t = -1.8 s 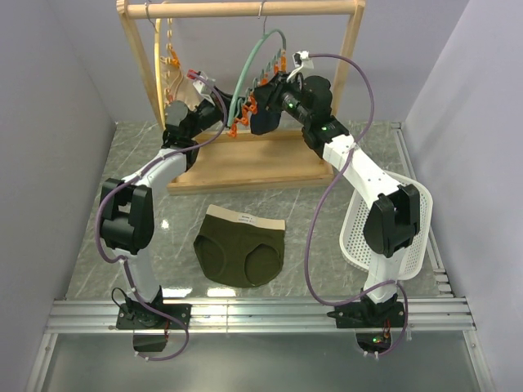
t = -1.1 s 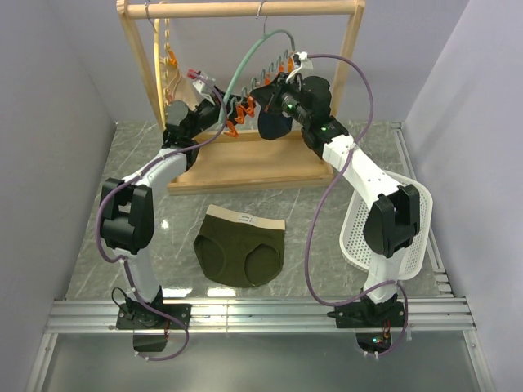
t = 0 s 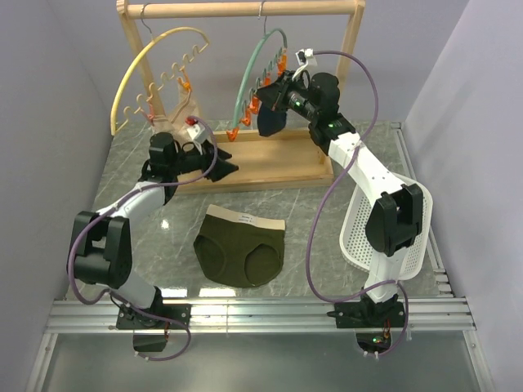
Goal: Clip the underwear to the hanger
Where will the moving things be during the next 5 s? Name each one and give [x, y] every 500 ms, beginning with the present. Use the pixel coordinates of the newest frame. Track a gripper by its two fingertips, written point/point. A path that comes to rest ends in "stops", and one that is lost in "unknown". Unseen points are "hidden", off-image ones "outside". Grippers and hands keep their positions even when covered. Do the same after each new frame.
olive green underwear with beige waistband: [240, 246] [240, 246] [240, 246] [242, 244] [244, 234] [248, 199] [237, 171] [237, 157] [239, 151] [238, 148] [237, 144]
navy underwear with white trim: [272, 106] [259, 106] [266, 107] [266, 106] [264, 106] [261, 106] [264, 107] [264, 107] [266, 105] [268, 102] [270, 101]
yellow arched hanger with clips: [155, 76] [159, 74] [163, 77] [166, 78] [171, 78] [173, 78] [170, 78] [168, 78] stops
robot's left gripper: [232, 157]/[238, 167] [256, 202]/[259, 221] [264, 213]/[268, 234] [269, 222]/[272, 239] [259, 224]/[259, 224] [245, 165]/[245, 165] [236, 139]/[236, 139] [243, 127]/[243, 127] [246, 121]/[246, 121] [246, 119]/[246, 119] [246, 112]/[246, 112]

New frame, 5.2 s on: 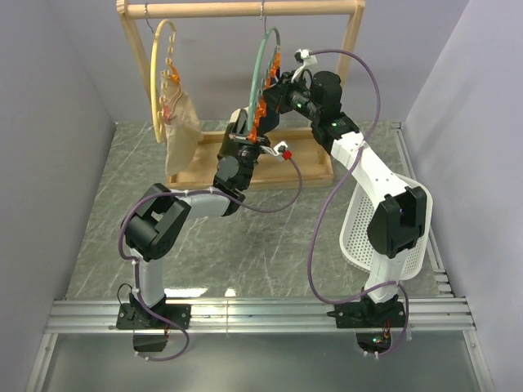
olive green underwear with beige waistband: [236, 141] [241, 136] [240, 136] [240, 136] [248, 133] [252, 133] [259, 135] stops
navy underwear with white trim: [270, 100] [270, 100] [273, 100] [281, 106] [262, 99] [266, 100] [278, 100] [280, 99] [275, 95] [272, 92] [265, 93]
robot's left gripper: [245, 111]/[245, 111] [248, 104]/[248, 104] [247, 102]/[247, 102] [247, 102]/[247, 102] [240, 106]/[246, 114] [237, 113]/[247, 130] [236, 144]/[248, 170] [234, 187]/[243, 214] [210, 176]/[223, 193] [221, 152]/[233, 173] [253, 146]/[263, 167]
robot's right gripper: [260, 94]/[262, 93] [260, 94]/[262, 93] [257, 94]/[264, 92] [255, 96]/[266, 94] [254, 97]/[268, 94] [257, 97]/[272, 93] [263, 93]/[279, 88] [267, 104]/[280, 98] [283, 132]/[295, 123] [285, 140]/[295, 131] [280, 135]/[288, 126]

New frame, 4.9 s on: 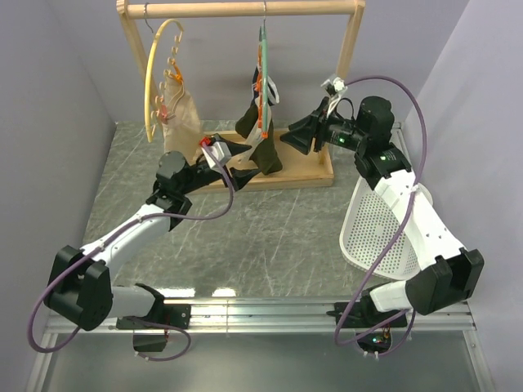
robot's left gripper: [252, 147]/[262, 168] [264, 133]/[276, 152] [268, 131]/[275, 143] [271, 135]/[274, 141] [271, 137]/[273, 144] [274, 139]/[276, 145] [274, 139]/[276, 146] [253, 141]/[261, 158] [221, 162]/[234, 172] [226, 183]/[239, 189] [231, 154]/[240, 167]
robot's right gripper: [281, 136]/[289, 127] [268, 135]/[274, 127] [265, 132]/[271, 125] [264, 135]/[270, 124] [265, 145]/[270, 125] [262, 147]/[266, 126] [261, 144]/[264, 130] [262, 132]/[262, 132] [261, 129]/[261, 128] [260, 124]/[261, 123] [261, 123]/[261, 121]

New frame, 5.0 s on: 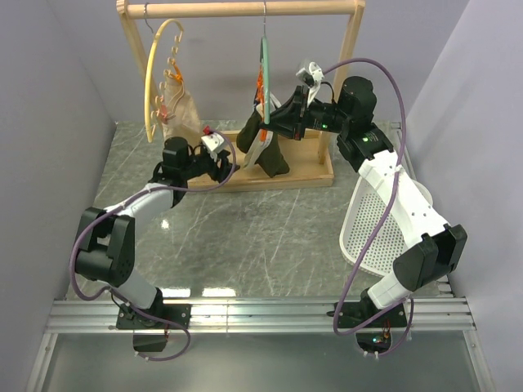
robot's left gripper: [231, 154]/[240, 167] [238, 153]/[242, 163] [245, 150]/[247, 159] [249, 147]/[250, 153] [250, 163]/[250, 163] [254, 147]/[254, 147] [259, 137]/[259, 137] [259, 133]/[259, 133] [259, 132]/[259, 132] [259, 130]/[259, 130] [261, 128]/[261, 128]

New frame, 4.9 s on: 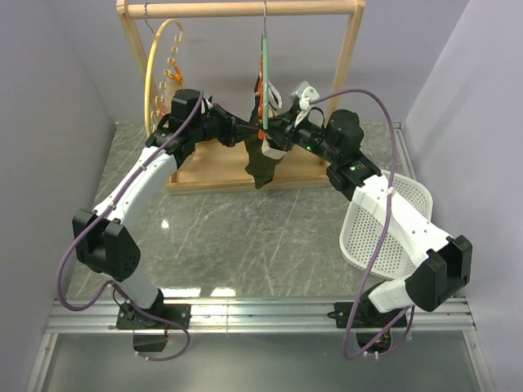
navy underwear with white trim: [267, 97] [270, 96] [267, 95] [270, 95] [267, 96] [273, 96] [273, 96] [273, 97] [275, 96] [281, 94] [284, 93]
robot's left gripper: [260, 128]/[260, 128] [261, 127]/[261, 127] [255, 116]/[255, 116] [255, 112]/[255, 112] [255, 113]/[255, 113] stops
robot's right gripper: [260, 123]/[261, 121] [261, 123]/[262, 122] [261, 125]/[262, 123] [261, 124]/[262, 122] [258, 121]/[260, 120] [258, 118]/[260, 116] [258, 118]/[260, 117] [258, 118]/[259, 117] [257, 119]/[260, 117] [254, 122]/[262, 116] [249, 128]/[266, 114]

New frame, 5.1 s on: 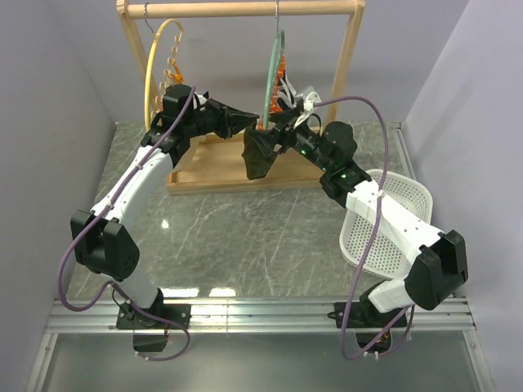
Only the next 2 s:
olive green underwear with beige waistband: [261, 147] [264, 139] [261, 140] [254, 137] [252, 137]
navy underwear with white trim: [284, 92] [276, 83] [286, 89] [292, 97] [287, 92]
robot's left gripper: [258, 117]/[258, 117] [243, 148]/[247, 129] [223, 179]/[239, 162] [197, 175]/[221, 178] [173, 179]/[202, 187]
robot's right gripper: [249, 130]/[268, 115] [259, 136]/[279, 116] [292, 134]/[316, 118] [323, 158]/[350, 146] [331, 197]/[357, 188]

